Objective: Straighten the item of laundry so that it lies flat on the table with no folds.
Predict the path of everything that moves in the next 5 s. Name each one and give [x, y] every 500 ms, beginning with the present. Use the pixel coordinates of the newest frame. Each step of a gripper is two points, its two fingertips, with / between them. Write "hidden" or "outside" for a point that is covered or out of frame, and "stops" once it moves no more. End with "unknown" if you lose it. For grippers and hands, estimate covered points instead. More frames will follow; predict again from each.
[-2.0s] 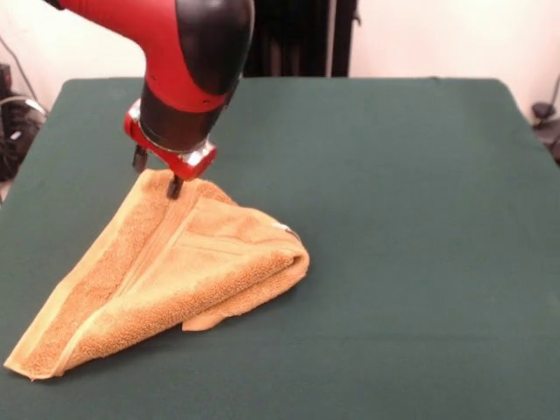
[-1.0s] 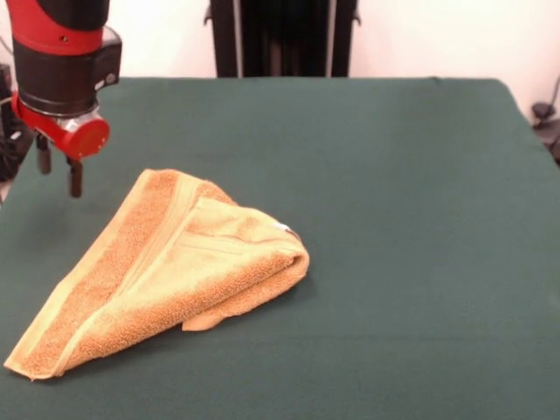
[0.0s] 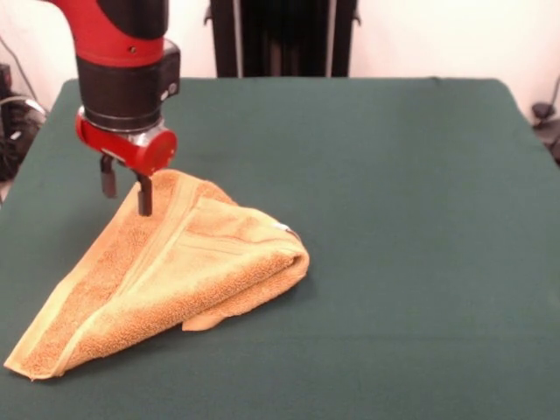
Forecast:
gripper: [141, 214]/[116, 200] [179, 219]/[151, 205] [206, 212]/[177, 199] [197, 216]/[168, 202] [178, 218]/[150, 203] [164, 213]/[137, 197] [155, 208]/[129, 192] [152, 209]/[126, 192] [151, 207]/[126, 190] [144, 200]/[118, 183] [129, 183]/[105, 166]

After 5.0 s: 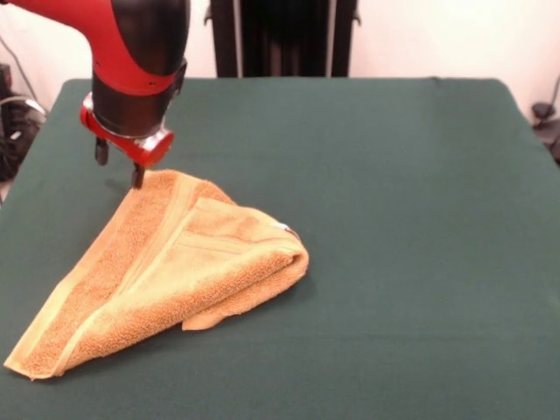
gripper: [129, 183]/[105, 166] [125, 190]/[100, 173] [123, 192]/[99, 177] [129, 193]/[104, 179] [133, 194]/[108, 179] [145, 203]/[117, 188] [138, 202]/[110, 187] [132, 204]/[105, 189] [136, 215]/[109, 200] [139, 224]/[111, 210] [139, 224]/[110, 208]

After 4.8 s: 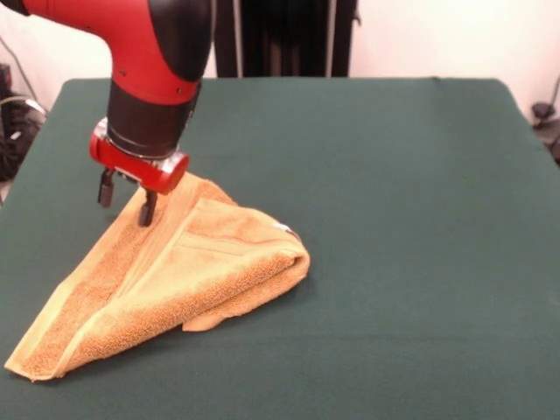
gripper: [139, 224]/[111, 209] [137, 224]/[108, 207] [136, 223]/[107, 205] [131, 208]/[103, 190] [127, 194]/[100, 176] [124, 197]/[97, 181] [123, 198]/[98, 182] [125, 198]/[100, 182] [105, 199]/[78, 183] [94, 213]/[69, 199] [88, 240]/[68, 230]

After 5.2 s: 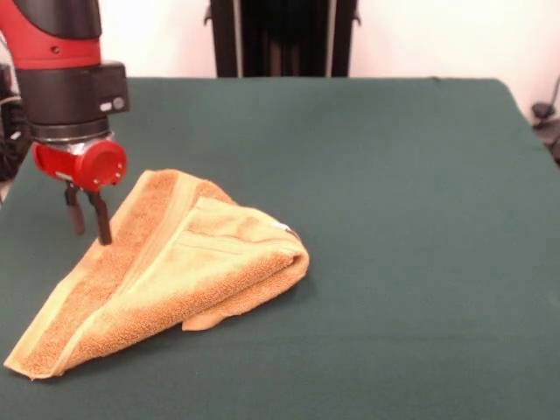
orange towel: [157, 272] [157, 272] [163, 276] [175, 279] [201, 280] [202, 281] [211, 287] [246, 301] [282, 304] [323, 305] [366, 300]
gripper: [107, 245]/[87, 237] [175, 259]/[154, 254] [197, 269]/[180, 268] [217, 271]/[197, 270] [266, 268]/[239, 268] [262, 273]/[238, 273] [276, 282]/[249, 282] [308, 294]/[285, 296] [340, 292]/[316, 295] [394, 287]/[369, 292] [439, 281]/[409, 287]

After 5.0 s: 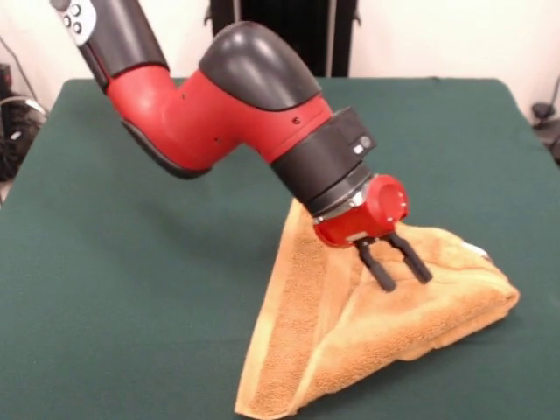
gripper: [434, 282]/[407, 288] [427, 282]/[391, 286] [361, 259]/[326, 255] [239, 239]/[209, 228] [192, 236]/[163, 222] [174, 233]/[150, 219] [199, 240]/[177, 229] [234, 244]/[209, 235] [257, 254]/[232, 247] [281, 261]/[257, 257] [286, 261]/[260, 257]

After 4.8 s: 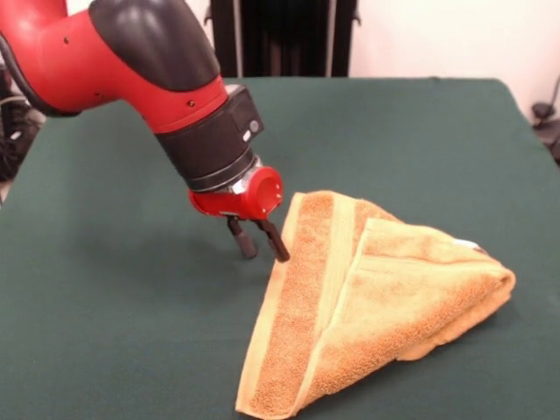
orange towel: [364, 297] [366, 297] [366, 296] [357, 297] [330, 300] [276, 288] [205, 242] [149, 180] [108, 193] [94, 218] [98, 206]
gripper: [284, 261]/[259, 257] [320, 261]/[292, 258] [333, 264]/[300, 260] [324, 265]/[290, 260] [275, 266]/[275, 266] [238, 262]/[238, 262] [184, 202]/[184, 202] [134, 98]/[134, 98] [89, 132]/[89, 132] [52, 157]/[52, 157] [74, 147]/[74, 147]

